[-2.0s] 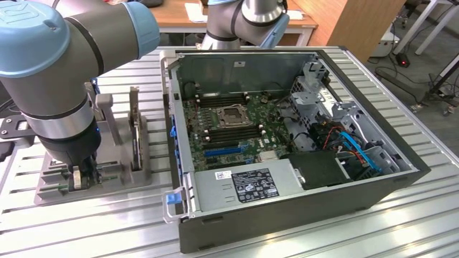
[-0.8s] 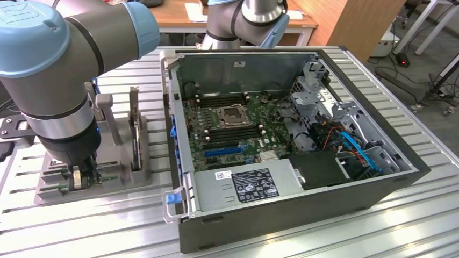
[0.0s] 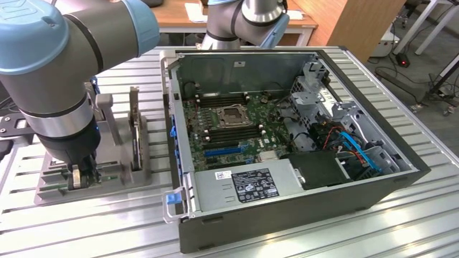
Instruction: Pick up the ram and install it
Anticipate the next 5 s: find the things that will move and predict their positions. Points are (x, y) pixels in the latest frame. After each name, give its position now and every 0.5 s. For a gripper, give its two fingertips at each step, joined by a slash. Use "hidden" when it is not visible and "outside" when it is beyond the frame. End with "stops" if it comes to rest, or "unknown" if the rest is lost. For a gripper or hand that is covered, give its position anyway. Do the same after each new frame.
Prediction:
green RAM stick: (79, 186) (78, 185) (78, 185) (78, 184) (78, 183) (77, 182) (77, 181) (77, 180) (76, 179) stops
gripper: (92, 181)/(92, 181) (92, 180)/(92, 180) (92, 180)/(92, 180) (91, 179)/(91, 180) (91, 179)/(91, 179) (91, 178)/(91, 178) (91, 177)/(90, 178) (90, 176)/(90, 176) (90, 175)/(90, 175) (89, 173)/(89, 173) (88, 171)/(88, 172)

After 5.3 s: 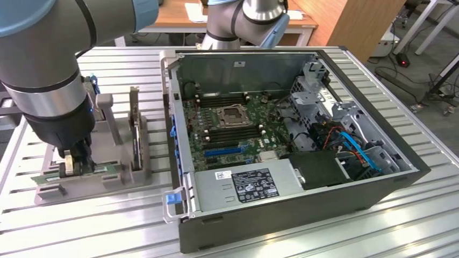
green RAM stick: (74, 176) (73, 173) (71, 170) (68, 167) (66, 163) (63, 159) (61, 156) (59, 153) (57, 150) (54, 146) (52, 143)
gripper: (87, 170)/(87, 170) (86, 167)/(86, 167) (84, 164)/(84, 164) (82, 161)/(82, 161) (81, 157)/(81, 157) (79, 154)/(79, 154) (77, 150)/(77, 151) (75, 147)/(75, 147) (73, 144)/(73, 144) (72, 140)/(71, 141) (70, 137)/(70, 137)

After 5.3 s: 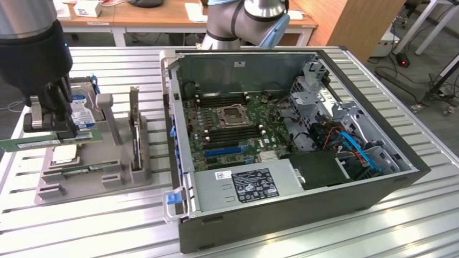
green RAM stick: (50, 140) (48, 137) (46, 134) (44, 131) (42, 128) (41, 125) (37, 117) (35, 111) (36, 111) (40, 111) (49, 110)
gripper: (69, 135)/(69, 135) (67, 132)/(67, 132) (66, 129)/(66, 129) (64, 125)/(64, 125) (62, 121)/(62, 121) (60, 118)/(60, 118) (55, 108)/(55, 109) (53, 104)/(53, 104) (53, 104)/(53, 104) (58, 103)/(58, 104) (67, 103)/(66, 103)

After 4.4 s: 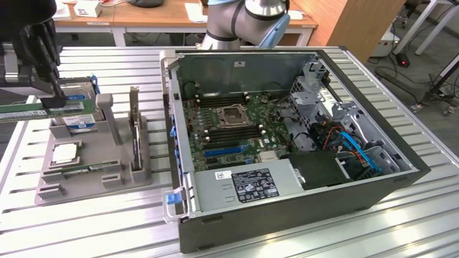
green RAM stick: (39, 111) (47, 111) (57, 110) (67, 109) (79, 108) (95, 107) (109, 106) (119, 105) (129, 104) (140, 104) (151, 103)
gripper: (57, 103)/(57, 104) (65, 103)/(65, 103) (75, 102)/(75, 103) (86, 102)/(86, 102) (99, 101)/(98, 101) (112, 100)/(112, 100) (128, 99)/(128, 99) (138, 98)/(138, 99) (149, 98)/(149, 98) (159, 97)/(159, 97) (170, 96)/(170, 97)

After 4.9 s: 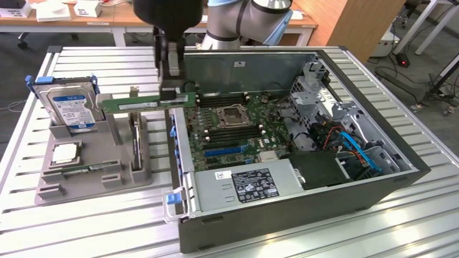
green RAM stick: (148, 103) (160, 102) (171, 102) (181, 101) (189, 100) (197, 100) (202, 99) (208, 99) (216, 98) (226, 98) (235, 97)
gripper: (168, 96)/(168, 97) (178, 96)/(178, 96) (188, 95)/(188, 95) (196, 95)/(196, 95) (204, 94)/(204, 94) (211, 94)/(211, 94) (218, 93)/(218, 94) (224, 93)/(224, 93) (232, 92)/(232, 93) (240, 92)/(240, 92) (250, 91)/(250, 91)

